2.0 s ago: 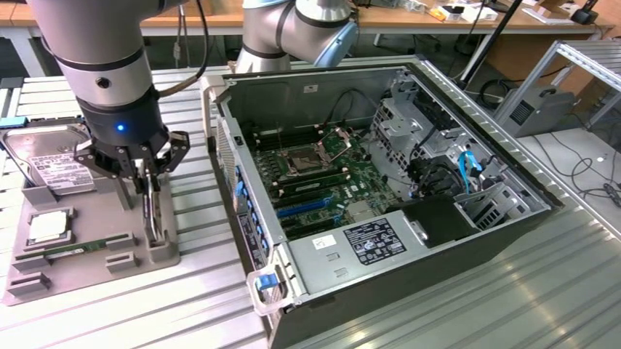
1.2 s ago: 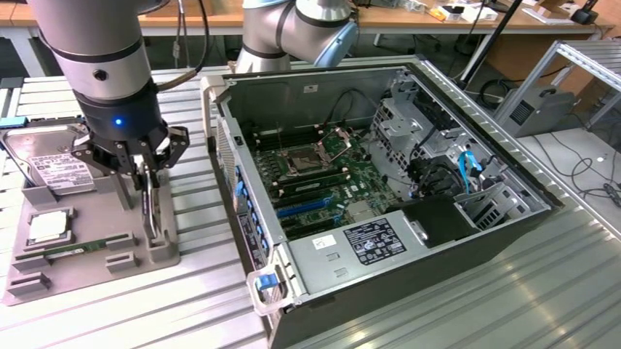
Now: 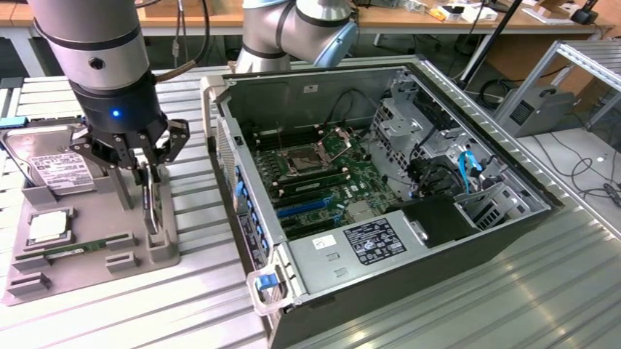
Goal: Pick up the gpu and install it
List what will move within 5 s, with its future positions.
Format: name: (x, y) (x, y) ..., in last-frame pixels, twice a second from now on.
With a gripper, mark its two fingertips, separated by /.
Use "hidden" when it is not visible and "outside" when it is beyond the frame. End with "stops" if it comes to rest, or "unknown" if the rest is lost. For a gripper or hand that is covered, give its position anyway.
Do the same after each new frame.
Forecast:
graphics card: (150, 199) (150, 197) (149, 195) (149, 193) (148, 191) (148, 189) (147, 187) (147, 185) (146, 182) (145, 180) (144, 177)
black two-finger gripper: (139, 185)/(155, 182) (138, 183)/(155, 180) (137, 181)/(155, 178) (136, 179)/(155, 176) (136, 177)/(154, 174) (135, 174)/(154, 171) (135, 171)/(153, 168) (134, 168)/(152, 165) (133, 166)/(152, 163) (132, 163)/(151, 160) (131, 160)/(150, 157)

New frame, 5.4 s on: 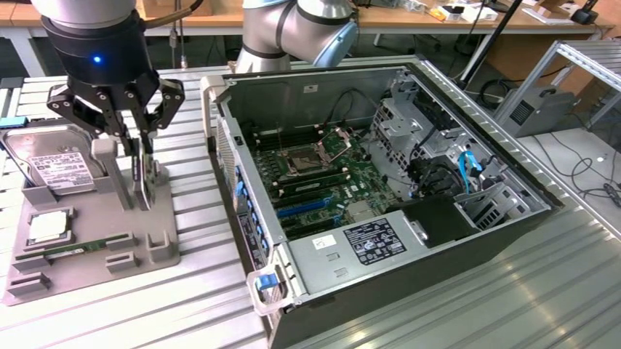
graphics card: (144, 175) (143, 173) (142, 171) (141, 168) (140, 165) (140, 162) (139, 159) (138, 156) (137, 153) (135, 150) (134, 147)
black two-finger gripper: (130, 158)/(149, 155) (129, 156)/(149, 153) (128, 153)/(148, 150) (127, 149)/(147, 146) (126, 146)/(147, 143) (125, 143)/(146, 140) (125, 140)/(145, 137) (123, 137)/(144, 134) (122, 133)/(142, 130) (121, 129)/(141, 126) (119, 125)/(140, 122)

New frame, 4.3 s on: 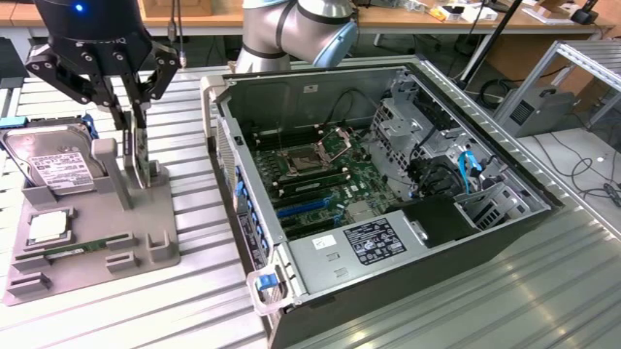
graphics card: (136, 151) (135, 148) (133, 145) (132, 141) (131, 138) (130, 134) (128, 130) (127, 125) (125, 120) (124, 115) (122, 111)
black two-finger gripper: (121, 131)/(142, 128) (120, 127)/(140, 124) (118, 123)/(139, 120) (117, 119)/(138, 116) (115, 115)/(138, 112) (113, 111)/(136, 108) (112, 106)/(135, 103) (110, 101)/(133, 98) (108, 96)/(132, 93) (107, 90)/(131, 88) (105, 85)/(130, 82)

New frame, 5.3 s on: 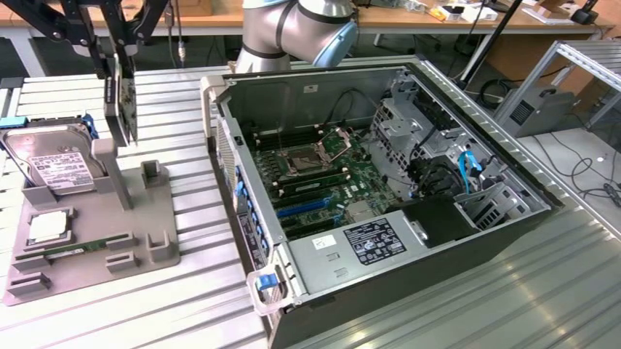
graphics card: (121, 108) (120, 105) (120, 105) (125, 104) (130, 103) (134, 103) (138, 103) (141, 102) (145, 101) (148, 101) (153, 100)
black two-finger gripper: (104, 81)/(129, 79) (103, 79)/(128, 76) (103, 79)/(128, 76) (109, 78)/(133, 75) (113, 77)/(137, 74) (116, 77)/(141, 74) (121, 76)/(145, 73) (124, 76)/(148, 73) (128, 76)/(152, 73) (132, 76)/(155, 73) (137, 75)/(159, 72)

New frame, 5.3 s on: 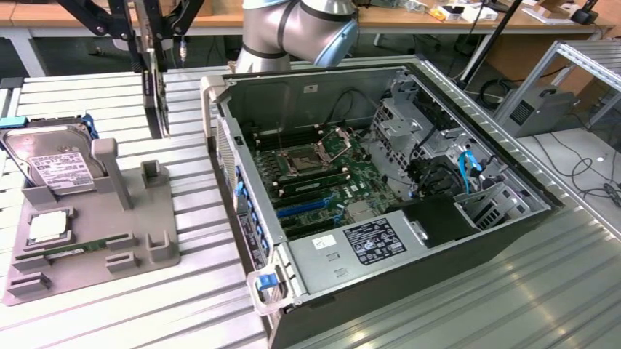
graphics card: (155, 100) (161, 99) (167, 99) (173, 98) (180, 97) (187, 97) (195, 96) (201, 95) (206, 95) (212, 94) (218, 94)
black two-finger gripper: (140, 75)/(162, 72) (146, 74)/(168, 71) (151, 74)/(174, 71) (157, 74)/(180, 71) (164, 73)/(186, 70) (172, 72)/(193, 70) (179, 72)/(200, 69) (185, 71)/(207, 69) (192, 71)/(213, 68) (198, 71)/(219, 68) (204, 71)/(225, 68)

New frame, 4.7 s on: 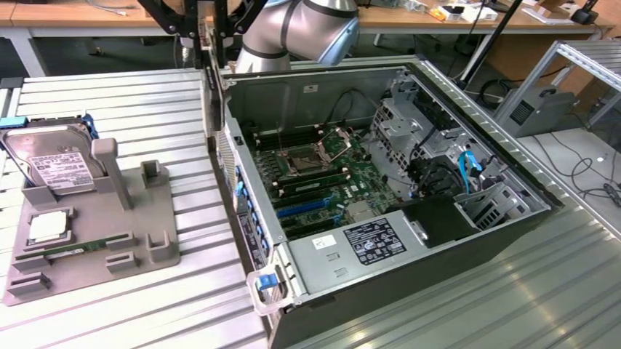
graphics card: (215, 94) (220, 93) (227, 93) (234, 92) (241, 93) (245, 95) (250, 95) (255, 95) (267, 93) (279, 91) (288, 90)
black two-finger gripper: (201, 71)/(222, 68) (206, 71)/(227, 68) (212, 70)/(233, 67) (219, 70)/(240, 67) (226, 71)/(246, 68) (231, 72)/(251, 70) (235, 73)/(256, 70) (241, 74)/(261, 71) (254, 73)/(273, 70) (266, 72)/(286, 69) (275, 72)/(294, 69)

